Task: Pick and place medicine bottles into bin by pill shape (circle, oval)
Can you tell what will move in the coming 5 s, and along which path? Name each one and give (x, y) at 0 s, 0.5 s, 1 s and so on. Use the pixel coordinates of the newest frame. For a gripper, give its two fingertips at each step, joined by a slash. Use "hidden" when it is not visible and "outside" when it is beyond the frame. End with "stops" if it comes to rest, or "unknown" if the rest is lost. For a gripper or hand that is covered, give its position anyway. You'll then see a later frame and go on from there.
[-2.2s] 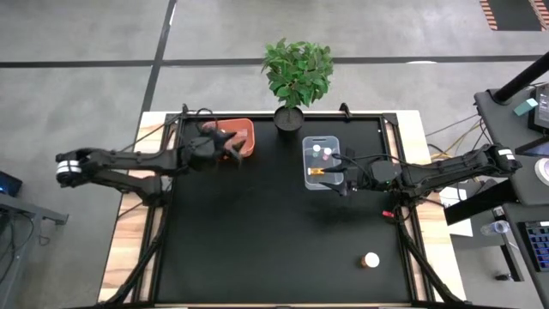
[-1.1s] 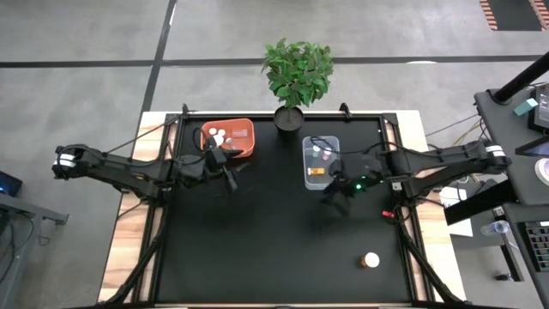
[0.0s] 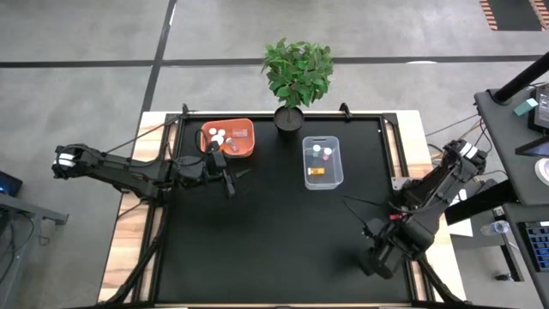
amber pill bottle with white cap: hidden hidden hidden hidden hidden hidden hidden (306, 219) (296, 218) stops
left gripper: (244, 155)/(250, 170) (244, 155)/(250, 169) (244, 154)/(250, 169) (244, 154)/(250, 168) (245, 154)/(251, 169) (245, 154)/(251, 169) (250, 162)/(254, 177) (263, 180)/(261, 195) (277, 196)/(272, 211) (289, 208)/(282, 222) (291, 210)/(284, 223)
right gripper: (359, 259)/(371, 269) (360, 258)/(372, 268) (361, 258)/(373, 267) (362, 257)/(373, 266) (350, 249)/(360, 259) (338, 242)/(346, 252) (323, 229)/(330, 239) (308, 214)/(312, 225) (300, 212)/(304, 224) stops

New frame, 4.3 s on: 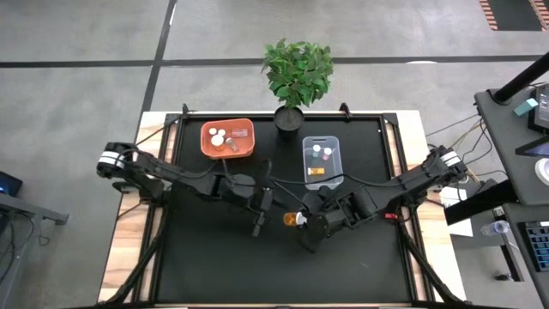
amber pill bottle with white cap: (295, 219) (295, 219) (294, 218) (294, 218) (284, 219) (272, 218) (271, 216) (272, 214) (274, 211) (274, 211) (277, 204)
left gripper: (288, 208)/(280, 222) (290, 209)/(283, 223) (293, 211)/(286, 223) (292, 213)/(287, 223) (282, 213)/(277, 224) (274, 214)/(270, 225) (274, 212)/(269, 224) (275, 209)/(271, 223) (276, 207)/(272, 222) (277, 205)/(270, 224) (271, 197)/(267, 216)
right gripper: (299, 213)/(303, 225) (299, 213)/(303, 225) (299, 212)/(303, 224) (299, 209)/(304, 227) (299, 211)/(299, 230) (290, 211)/(288, 230) (284, 209)/(283, 227) (281, 206)/(280, 225) (277, 204)/(276, 222) (275, 205)/(275, 219) (276, 200)/(276, 212)

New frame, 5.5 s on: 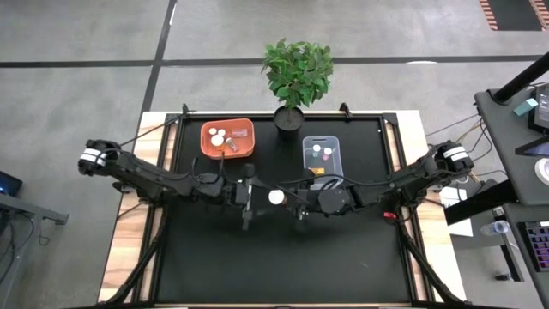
amber pill bottle with white cap: (278, 197) (278, 197) (278, 196) (277, 194) (274, 182) (264, 167) (244, 146) (242, 137) stops
left gripper: (274, 190)/(274, 209) (280, 188)/(280, 206) (280, 189)/(280, 204) (280, 188)/(280, 201) (275, 178)/(277, 189) (263, 163)/(269, 173) (242, 143)/(250, 151) (239, 136)/(247, 144) stops
right gripper: (277, 193)/(275, 205) (277, 192)/(275, 204) (277, 192)/(275, 204) (277, 188)/(275, 205) (285, 182)/(283, 202) (299, 174)/(294, 195) (311, 173)/(305, 190) (311, 173)/(305, 190) (311, 173)/(305, 190) (311, 173)/(305, 190) (313, 173)/(309, 189)

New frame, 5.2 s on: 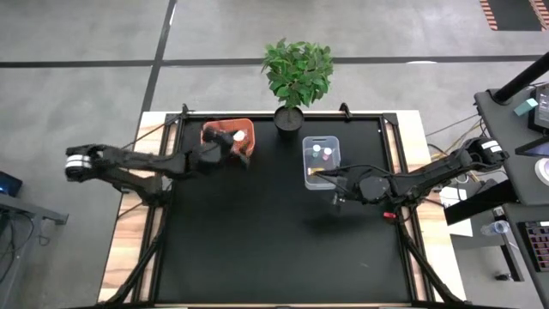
left gripper: (238, 131)/(249, 142) (243, 180)/(242, 197) (224, 179)/(223, 189) (221, 181)/(220, 189) (219, 183)/(218, 189) (216, 185)/(215, 189) (218, 186)/(217, 190) stops
right gripper: (315, 173)/(312, 188) (323, 164)/(323, 179) (341, 161)/(337, 175) (344, 163)/(341, 175) (347, 164)/(345, 176) stops

